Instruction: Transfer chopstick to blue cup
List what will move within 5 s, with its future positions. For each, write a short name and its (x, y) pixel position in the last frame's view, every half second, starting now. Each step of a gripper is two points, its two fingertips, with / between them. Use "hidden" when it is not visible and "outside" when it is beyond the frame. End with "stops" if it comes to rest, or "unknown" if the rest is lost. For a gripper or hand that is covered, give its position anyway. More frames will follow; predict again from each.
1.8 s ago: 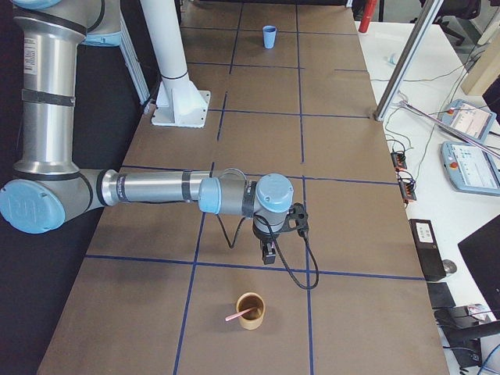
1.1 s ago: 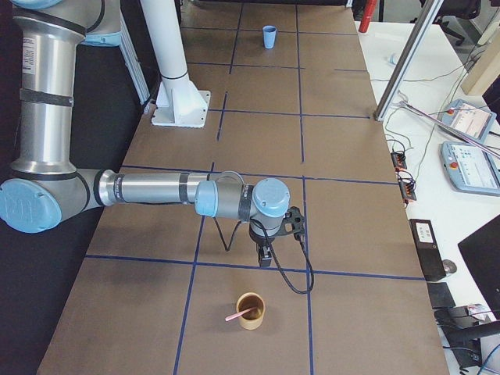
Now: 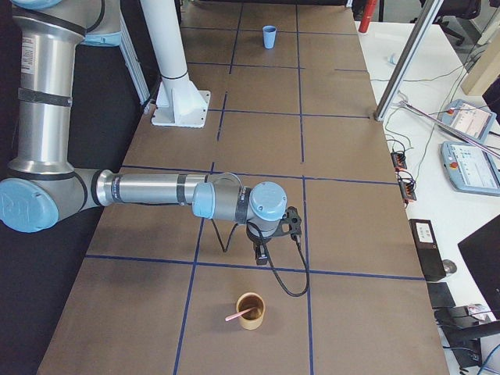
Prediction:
blue cup: (270, 37) (270, 37) (270, 37) (270, 37) (270, 36) (270, 36) (269, 49) (267, 68) (266, 88) (266, 97) (267, 99)
robot's left gripper: outside outside/(281, 4) (278, 11)/(275, 17) (272, 20)/(268, 25) (269, 24)/(266, 29) (268, 28)/(268, 28) (274, 29)/(273, 29) (266, 59)/(266, 59) (260, 80)/(260, 81) (264, 92)/(265, 93) (266, 94)/(266, 95)

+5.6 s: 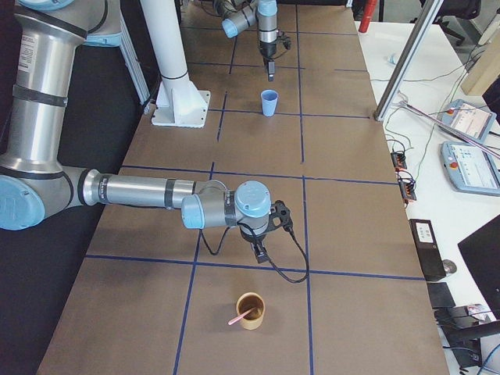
pink chopstick: (243, 315) (243, 315) (243, 315) (243, 315) (243, 315) (244, 315) (246, 316) (249, 307) (254, 291) (261, 261) (270, 222)
tan wooden cup: (251, 311) (251, 311) (251, 311) (251, 311) (251, 311) (251, 311) (251, 311) (253, 309) (258, 307) stops
robot's left gripper: (266, 75)/(269, 83) (270, 61)/(272, 69) (271, 58)/(273, 66) stops
robot's right gripper: (250, 231)/(259, 256) (249, 252)/(263, 277) (239, 275)/(257, 300) (230, 299)/(250, 325) (230, 305)/(248, 327) (235, 313)/(242, 321) (238, 315)/(241, 319) (252, 303)/(254, 305) (252, 281)/(254, 284) (253, 261)/(255, 263) (261, 231)/(263, 233)

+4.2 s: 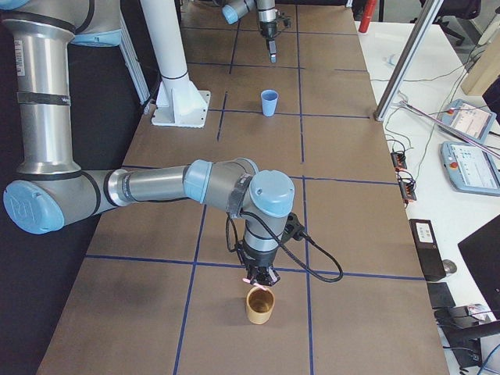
pink chopstick: (255, 284) (265, 246) (274, 207) (278, 159) (274, 112) (266, 83) (266, 82) (264, 84) (261, 88) (261, 92) (260, 94)
robot's left gripper: (270, 58)/(272, 63) (270, 58)/(272, 64) (270, 59)/(272, 64) (270, 59)/(273, 65) (274, 61)/(276, 67) (277, 63)/(279, 69) (277, 63)/(279, 69) (276, 62)/(278, 68) (276, 62)/(278, 68) (276, 63)/(278, 68) (281, 58)/(282, 65)
robot's right gripper: (252, 278)/(253, 280) (254, 249)/(256, 251) (268, 213)/(270, 215) (278, 154)/(279, 156) (268, 99)/(269, 101) (259, 74)/(259, 76) (259, 70)/(259, 72) (258, 77)/(259, 79) (259, 82)/(259, 84) (264, 76)/(264, 86) (269, 82)/(270, 99)

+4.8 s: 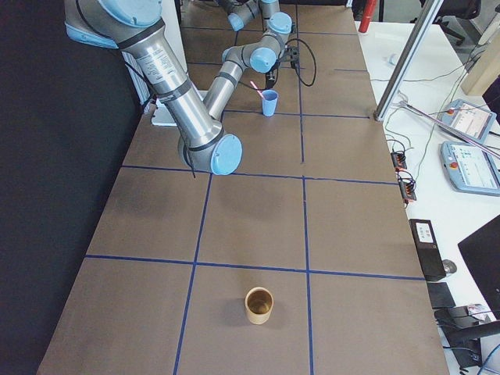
robot's left gripper: (277, 62)/(278, 68) (290, 51)/(289, 60) (301, 31)/(296, 39) (297, 10)/(291, 17) outside outside outside outside outside outside outside
robot's right gripper: (266, 73)/(267, 89) (273, 100)/(275, 117) (273, 147)/(280, 165) (261, 193)/(272, 215) (254, 221)/(265, 245) (250, 231)/(260, 256) (249, 238)/(259, 264) (249, 238)/(259, 264) (250, 241)/(259, 267) (256, 238)/(266, 263) (256, 240)/(265, 266)

